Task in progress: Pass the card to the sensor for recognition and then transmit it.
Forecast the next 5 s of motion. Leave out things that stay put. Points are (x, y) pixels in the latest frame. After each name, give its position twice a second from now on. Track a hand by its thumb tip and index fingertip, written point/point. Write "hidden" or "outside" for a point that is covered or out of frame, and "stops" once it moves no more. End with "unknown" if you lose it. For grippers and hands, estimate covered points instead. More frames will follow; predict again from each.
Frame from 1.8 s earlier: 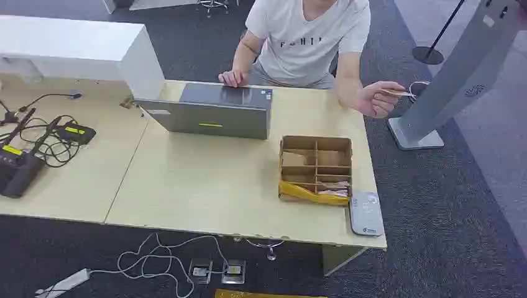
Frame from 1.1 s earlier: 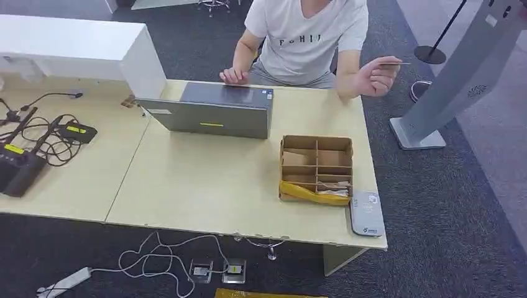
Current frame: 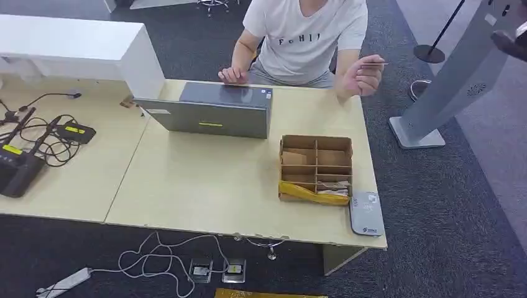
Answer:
yellow printed card: (375, 64) (380, 81) (395, 115) (408, 143) (424, 130) (416, 151) (397, 181) (378, 206) (366, 212) (364, 212) (367, 209)
human hand on the right: (384, 60)/(380, 67) (390, 76)/(385, 84) (401, 109)/(395, 118) (412, 137)/(404, 146) (420, 130)/(414, 138) (333, 86)/(332, 93) (310, 83)/(308, 95) (292, 82)/(288, 96) stops
robot hand: (494, 37)/(506, 4) (423, 108)/(432, 44) (420, 125)/(422, 76) (418, 139)/(416, 102) (427, 135)/(431, 118) (414, 154)/(417, 141) (397, 184)/(399, 170) (380, 209)/(381, 195) (366, 215)/(367, 203) (363, 216)/(363, 204) (365, 212)/(366, 200)

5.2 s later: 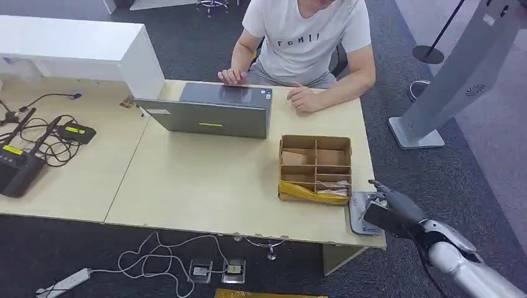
yellow printed card: (370, 207) (408, 137) (424, 124) (429, 109) (413, 105) (399, 110) (332, 88) (322, 96) hidden hidden hidden
human hand on the right: (292, 83)/(288, 99) (297, 82)/(291, 96) (375, 89)/(373, 113) (387, 98)/(397, 125) (404, 104)/(399, 114) (390, 109)/(386, 117) (329, 84)/(331, 93) (317, 88)/(317, 99) (313, 92)/(310, 98) (311, 93)/(308, 98) (310, 95)/(306, 100)
robot hand: (368, 209)/(369, 197) (413, 138)/(406, 124) (428, 128)/(416, 115) (433, 114)/(419, 98) (420, 108)/(413, 91) (403, 120)/(405, 92) (390, 137)/(403, 98) (413, 154)/(435, 102) (422, 183)/(418, 126) (394, 200)/(386, 145) (363, 205)/(360, 154)

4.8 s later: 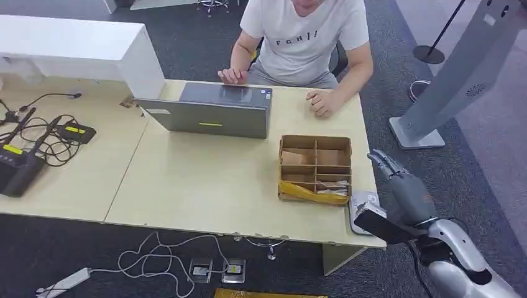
human hand on the right: (310, 93)/(307, 99) (310, 97)/(306, 103) (314, 94)/(309, 107) (311, 95)/(306, 104) (308, 95)/(304, 101) (307, 94)/(303, 99) (297, 94)/(300, 101) (298, 93)/(302, 102) (299, 94)/(303, 103) (301, 93)/(304, 103) (303, 92)/(305, 102)
robot hand: (375, 207)/(367, 155) (346, 203)/(350, 152) (335, 206)/(338, 155) (328, 208)/(332, 157) (322, 209)/(327, 160) (321, 210)/(326, 162) (323, 203)/(329, 157) (323, 200)/(330, 155) (327, 193)/(332, 165) (330, 189)/(333, 171) (333, 184)/(334, 175)

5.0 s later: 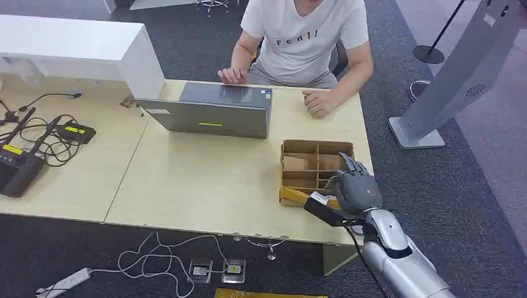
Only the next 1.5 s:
white paper card: (336, 181) (350, 123) (360, 79) (352, 86)
human hand on the right: (303, 92)/(305, 102) (310, 87)/(312, 98) (318, 85)/(320, 90) (330, 91)/(330, 66)
robot hand: (333, 184)/(334, 175) (350, 127)/(348, 118) (362, 83)/(357, 75) (359, 90)/(351, 81)

